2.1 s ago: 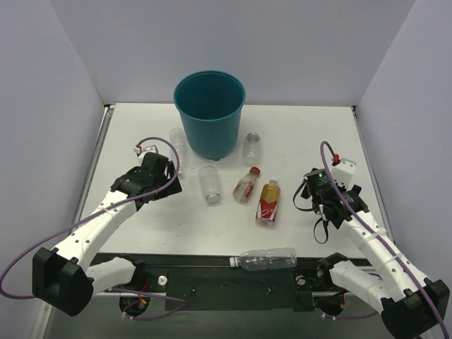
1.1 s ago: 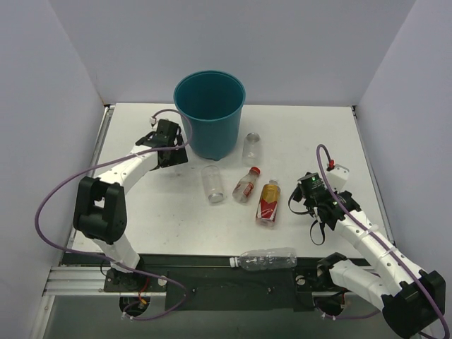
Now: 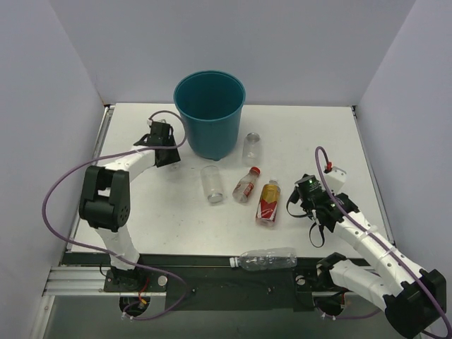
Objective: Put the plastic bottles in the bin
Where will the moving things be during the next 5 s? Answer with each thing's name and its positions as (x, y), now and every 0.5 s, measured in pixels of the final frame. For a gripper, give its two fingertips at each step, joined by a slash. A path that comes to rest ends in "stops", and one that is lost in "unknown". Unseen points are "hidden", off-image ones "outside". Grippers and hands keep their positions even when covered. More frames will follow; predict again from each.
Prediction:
slim clear bottle: (171, 149) (161, 146) (156, 139) (153, 110) (164, 62) (199, 90) (213, 115) (210, 120) stops
bottle with gold and red label: (268, 203) (268, 203) (268, 203) (268, 203) (268, 203) (268, 203) (269, 203) (273, 187) (278, 124) (245, 69) (226, 84)
robot's left gripper: (167, 162)/(177, 160) (152, 150)/(173, 144) (153, 156)/(167, 151) (142, 126)/(155, 121) (169, 79)/(182, 78) (185, 93)/(203, 91) (166, 132)/(187, 131) (172, 186)/(190, 180) (169, 188)/(188, 181) (165, 196)/(184, 189) (164, 204)/(183, 196)
robot's right gripper: (300, 197)/(324, 210) (295, 198)/(320, 210) (296, 197)/(321, 209) (295, 198)/(320, 210) (294, 198)/(319, 210) (302, 197)/(326, 211) (272, 199)/(296, 209) (265, 206)/(281, 211) (266, 137)/(284, 143) (233, 76)/(251, 82) (207, 65)/(234, 73)

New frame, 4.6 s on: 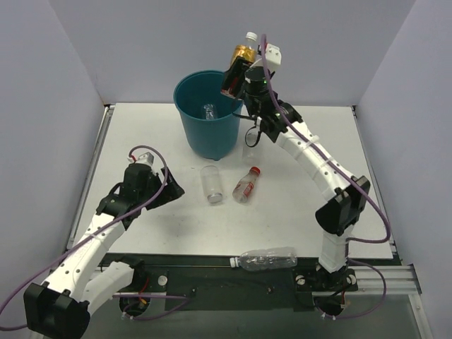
bottle with gold and red label: (239, 66) (223, 88) (208, 110) (202, 119) stops
wide clear jar: (212, 184) (212, 184) (212, 184) (213, 184) (216, 181) (215, 136) (206, 84) (208, 109) hidden hidden hidden
robot's left gripper: (164, 198)/(183, 191) (164, 205)/(183, 197) (165, 190)/(185, 182) (195, 186)/(215, 181) (209, 184)/(221, 181) (218, 134)/(234, 136) (195, 83)/(211, 80) (189, 96)/(209, 92) (179, 93)/(202, 90) (180, 103)/(202, 100) (181, 105)/(203, 103)
robot's right gripper: (226, 74)/(244, 80) (208, 65)/(234, 73) (264, 119)/(293, 127) (295, 192)/(320, 206) (288, 206)/(314, 218) (288, 213)/(315, 223) (283, 219)/(311, 225) (261, 251)/(285, 233) (254, 277)/(268, 251) (254, 272)/(268, 249) (254, 270)/(265, 251)

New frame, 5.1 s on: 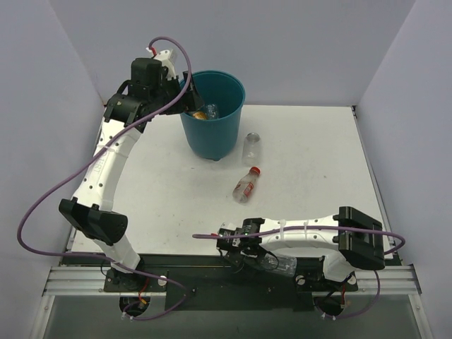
large clear bottle with white cap: (264, 262) (257, 192) (251, 123) (236, 105) (222, 108) (217, 108) (221, 106) (222, 106) (222, 106) hidden hidden
small bottle with red cap: (246, 185) (246, 185) (246, 185) (246, 185) (246, 185) (246, 185) (246, 185) (247, 183) (254, 161) (249, 105) (225, 113)
robot's left gripper: (181, 105)/(203, 103) (175, 104)/(198, 100) (139, 131)/(163, 124) (147, 174)/(169, 166) (136, 174)/(158, 164) (164, 175)/(189, 173) (227, 179)/(247, 190) (233, 186)/(250, 198) (242, 179)/(252, 188) (222, 94)/(238, 97) (189, 95)/(209, 92)
robot's right gripper: (254, 268)/(264, 251) (250, 248)/(258, 234) (247, 128)/(264, 122) (212, 79)/(228, 76) (192, 67)/(220, 66) (261, 102)/(291, 106) (299, 153)/(326, 163) (298, 156)/(325, 167) (300, 158)/(327, 169) (312, 156)/(339, 169) (313, 164)/(341, 175)

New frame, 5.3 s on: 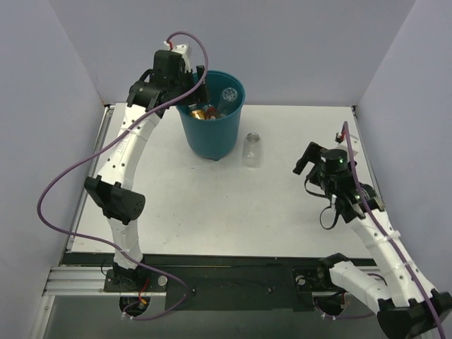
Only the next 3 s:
clear jar with silver lid: (251, 150) (251, 150) (252, 151) (258, 147) (259, 76) (209, 96) (206, 101)
robot's left gripper: (187, 99)/(210, 97) (160, 125)/(185, 126) (154, 149)/(179, 149) (157, 153)/(181, 153) (142, 149)/(168, 145) (140, 155)/(165, 151) (139, 156)/(164, 152)
robot's right gripper: (298, 162)/(324, 173) (262, 136)/(283, 144) (247, 144)/(266, 152) (253, 152)/(266, 159) (257, 72)/(273, 75) (203, 78)/(225, 81) (237, 81)/(265, 86)

